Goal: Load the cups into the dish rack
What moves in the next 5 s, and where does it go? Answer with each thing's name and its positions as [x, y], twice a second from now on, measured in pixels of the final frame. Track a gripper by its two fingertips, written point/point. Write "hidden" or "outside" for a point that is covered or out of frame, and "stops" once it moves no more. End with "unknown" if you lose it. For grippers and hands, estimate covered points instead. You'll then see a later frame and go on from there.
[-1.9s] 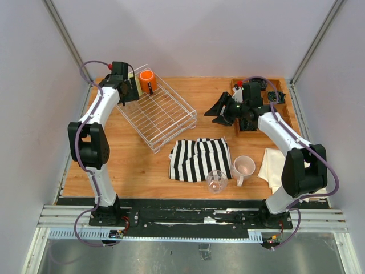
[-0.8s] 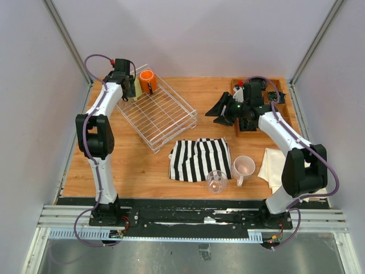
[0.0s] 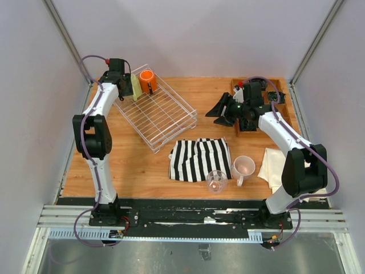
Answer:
clear plastic cup: [124, 99] [130, 102] [128, 100] [125, 95] [123, 94] [121, 93] [120, 93] [118, 93] hidden hidden hidden
robot's left gripper: [114, 96]/[127, 94] [119, 98]/[133, 96] [116, 98]/[129, 96] [113, 94]/[126, 92] [112, 93]/[125, 91] [111, 95]/[127, 92] [110, 93]/[127, 90] [107, 82]/[124, 77] [135, 96]/[153, 92] [144, 103]/[159, 99] [142, 111]/[158, 106]
robot's right gripper: [207, 115]/[214, 121] [207, 115]/[214, 121] [207, 115]/[214, 121] [207, 115]/[214, 122] [208, 115]/[215, 121] [208, 116]/[215, 122] [208, 116]/[215, 122] [213, 119]/[221, 124] [221, 134]/[233, 136] [219, 163]/[227, 161] [211, 183]/[219, 179]

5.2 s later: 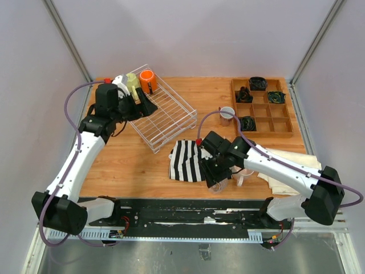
clear plastic cup: [217, 182] [218, 181] [217, 172] [210, 144] [199, 124] [186, 113] [182, 109] [177, 105] [168, 95] [153, 85] [146, 91]
robot's left gripper: [141, 111]/[157, 107] [139, 114]/[155, 109] [138, 115]/[154, 110] [155, 117]/[166, 109] [168, 120]/[170, 107] [171, 118]/[170, 104] [173, 118]/[173, 104] [174, 113]/[172, 103] [170, 107]/[169, 98] [147, 89]/[152, 81] [139, 92]/[149, 87]
robot's right gripper: [209, 186]/[216, 182] [206, 186]/[212, 182] [212, 182]/[213, 182] [213, 139]/[214, 138] [195, 119]/[196, 119] [186, 110]/[186, 110] [181, 105]/[181, 106] [177, 102]/[177, 102] [179, 104]/[182, 108] [198, 111]/[204, 115] [202, 116]/[208, 119]

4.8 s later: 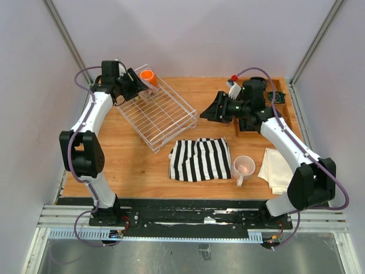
clear plastic cup: [145, 90] [148, 94] [141, 105] [134, 106] [132, 104] [131, 103] [130, 103] [130, 103] [130, 104] hidden [127, 101]
robot's left gripper: [139, 94]/[147, 88] [141, 92]/[151, 90] [133, 105]/[144, 104] [126, 108]/[136, 107] [123, 107]/[134, 105] [125, 106]/[136, 104] [124, 106]/[134, 104] [121, 107]/[135, 104] [121, 94]/[138, 91] [143, 98]/[158, 93] [161, 118]/[172, 112]
robot's right gripper: [201, 116]/[207, 118] [202, 117]/[208, 119] [202, 117]/[208, 120] [202, 117]/[208, 120] [202, 118]/[208, 120] [202, 118]/[208, 120] [202, 118]/[208, 121] [202, 119]/[209, 121] [219, 139]/[230, 141] [234, 161]/[246, 162] [230, 163]/[241, 164]

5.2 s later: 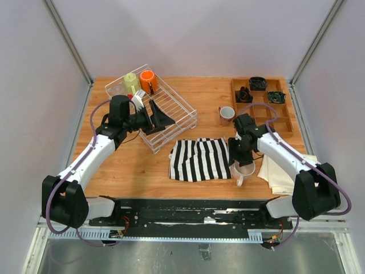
large pale pink mug: [244, 168] [242, 154] [223, 123] [203, 106] [199, 103] [195, 104] [193, 103] [192, 102] [181, 93] [166, 91] [156, 105]
robot's left gripper: [165, 128]/[174, 121] [173, 132]/[177, 125] [187, 133]/[187, 123] [190, 125]/[189, 116] [196, 125]/[194, 114] [197, 121]/[196, 112] [199, 119]/[198, 113] [198, 117]/[197, 116] [186, 109]/[186, 108] [165, 104]/[167, 103] [154, 115]/[156, 115]
robot's right gripper: [230, 165]/[239, 165] [237, 163]/[238, 163] [220, 121]/[221, 121] [204, 102]/[205, 102] [200, 97]/[200, 97] [199, 97]/[199, 98] [194, 100]/[195, 101] [195, 99]/[195, 100] [202, 100]/[208, 104] [213, 101]/[221, 105] [217, 101]/[225, 105]

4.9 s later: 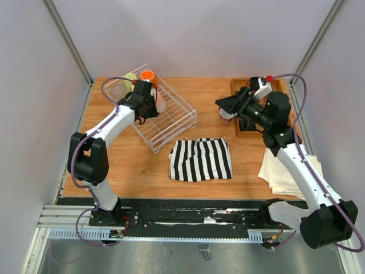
large pale pink mug: [156, 102] [154, 108] [153, 105] [156, 103] [160, 96] [160, 93] stops
robot's left gripper: [154, 114]/[156, 114] [152, 121]/[154, 121] [152, 119]/[159, 117] [151, 117]/[160, 115] [156, 102]/[164, 100] [151, 101]/[159, 99] [152, 100]/[159, 98] [157, 101]/[160, 99] [154, 102]/[161, 98] [159, 102]/[167, 99] [155, 103]/[165, 99]
robot's right gripper: [217, 101]/[225, 105] [216, 102]/[224, 106] [216, 104]/[224, 108] [216, 105]/[224, 109] [215, 106]/[223, 110] [211, 103]/[220, 107] [206, 100]/[215, 104] [207, 102]/[215, 106] [207, 102]/[215, 106] [207, 105]/[215, 109] [210, 108]/[220, 111]

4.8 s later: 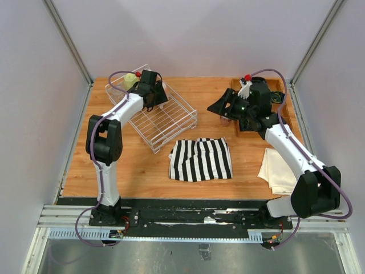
small dark pink patterned mug: [226, 116] [226, 116] [226, 116] [227, 117] [230, 121] [223, 96] [206, 84] [200, 86] [194, 91] [193, 92] [190, 91]
robot's left gripper: [157, 103]/[166, 100] [145, 100]/[156, 95] [141, 95]/[152, 90] [143, 95]/[154, 90] [155, 99]/[165, 94] [170, 106]/[176, 99] [180, 108]/[179, 96] [182, 100]/[179, 86] [183, 95]/[182, 82] [183, 98]/[183, 85] [185, 100]/[185, 87]
robot's right gripper: [208, 108]/[218, 112] [218, 108]/[227, 111] [221, 113]/[230, 114] [220, 116]/[225, 117] [225, 118]/[225, 118] [223, 92]/[223, 93] [211, 80]/[212, 80] [206, 81]/[206, 82] [198, 86]/[198, 87] [196, 87]/[196, 88] [195, 87]/[195, 87]

